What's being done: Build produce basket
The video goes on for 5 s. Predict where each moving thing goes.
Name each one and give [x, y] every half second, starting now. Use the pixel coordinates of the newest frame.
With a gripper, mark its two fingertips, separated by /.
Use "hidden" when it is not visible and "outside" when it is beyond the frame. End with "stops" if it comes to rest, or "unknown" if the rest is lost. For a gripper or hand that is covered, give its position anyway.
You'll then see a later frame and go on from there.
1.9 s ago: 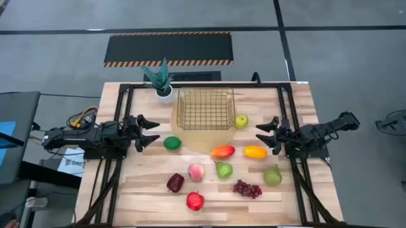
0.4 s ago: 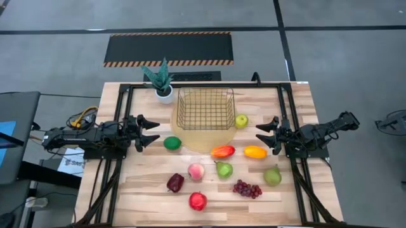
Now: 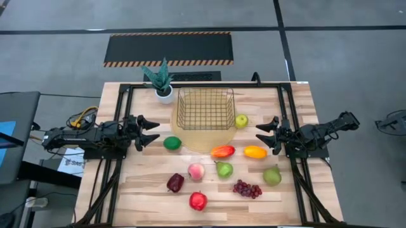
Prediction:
yellow-green apple: [241, 121] [241, 121] [241, 121] [241, 121] [241, 121] [241, 121] [241, 121] [241, 121] [241, 119] [243, 110] [244, 101]
robot's left gripper: [160, 125]/[160, 134] [159, 122]/[159, 127] [158, 122]/[159, 126] [156, 117]/[153, 118] [153, 112]/[149, 113] [154, 114]/[152, 115] stops
robot's right gripper: [255, 135]/[255, 126] [255, 135]/[255, 126] [256, 133]/[255, 128] [269, 112]/[267, 108] [263, 107]/[269, 94] [258, 108]/[269, 95] [246, 124]/[251, 110] [238, 127]/[241, 113] [238, 128]/[241, 116] [243, 126]/[246, 116] [239, 103]/[245, 93]

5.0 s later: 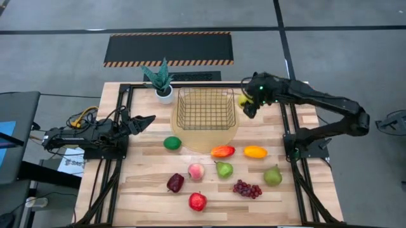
yellow-green apple: [244, 101] [235, 104] [226, 107] [219, 110] stops
robot's right gripper: [239, 103]/[245, 93] [217, 98]/[221, 87] [216, 113]/[219, 103] [215, 114]/[218, 104] [215, 113]/[218, 102] [218, 111]/[222, 98] [246, 139]/[251, 125] [271, 177]/[279, 163] [273, 182]/[280, 169] [270, 181]/[276, 169] [269, 180]/[273, 172]

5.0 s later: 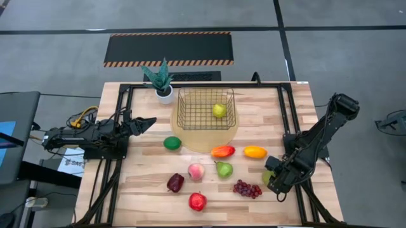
olive green pear: [271, 177] [256, 174] [233, 133] [220, 104] [219, 105] [218, 113] [217, 116] stops
robot's right gripper: [269, 180]/[273, 172] [256, 178]/[260, 169] [234, 137]/[237, 128] [218, 111]/[223, 104] [212, 112]/[220, 108] [215, 120]/[223, 116] [215, 121]/[224, 116] [216, 122]/[225, 116] [215, 128]/[221, 118] [234, 163]/[237, 149] [210, 176]/[211, 161]

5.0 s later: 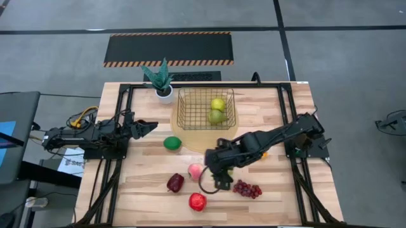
pink peach: [196, 171] hidden hidden [196, 171] [196, 171] [196, 171] [191, 155] [192, 111] [196, 101] [200, 102] [203, 104]
robot's right gripper: [210, 176]/[211, 161] [196, 179]/[194, 165] [197, 180]/[192, 164] [196, 178]/[192, 162] [196, 178]/[192, 163] [197, 177]/[194, 163] [189, 166]/[187, 151] [186, 116]/[189, 102] [192, 108]/[196, 97] [196, 109]/[200, 97] [199, 110]/[203, 99]

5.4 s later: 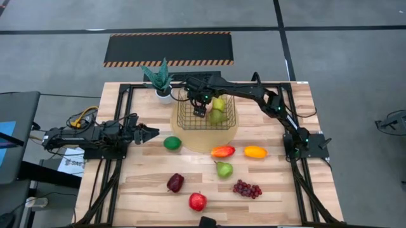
robot's right gripper: [199, 109]/[203, 98] [199, 109]/[204, 96] [201, 110]/[205, 97] [209, 142]/[214, 128] [218, 173]/[226, 157] [226, 172]/[235, 158] [234, 163]/[244, 153] [224, 167]/[235, 157] [218, 174]/[228, 163] [218, 173]/[229, 161] [218, 170]/[229, 159]

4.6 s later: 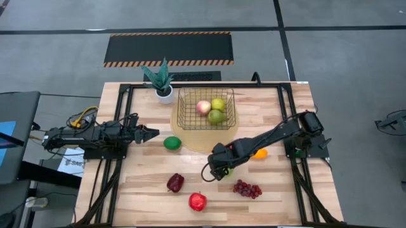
bright green pear: [225, 170] [227, 175] [229, 180] [230, 181] hidden hidden hidden hidden [216, 168] [212, 168] [232, 163]
robot's right gripper: [218, 171]/[230, 160] [219, 172]/[230, 160] [219, 177]/[229, 165] [227, 182]/[236, 168] [225, 180]/[234, 166] [228, 182]/[237, 168] [227, 184]/[234, 172] [227, 183]/[234, 173] [218, 176]/[224, 165] [215, 177]/[212, 162] [241, 176]/[228, 156]

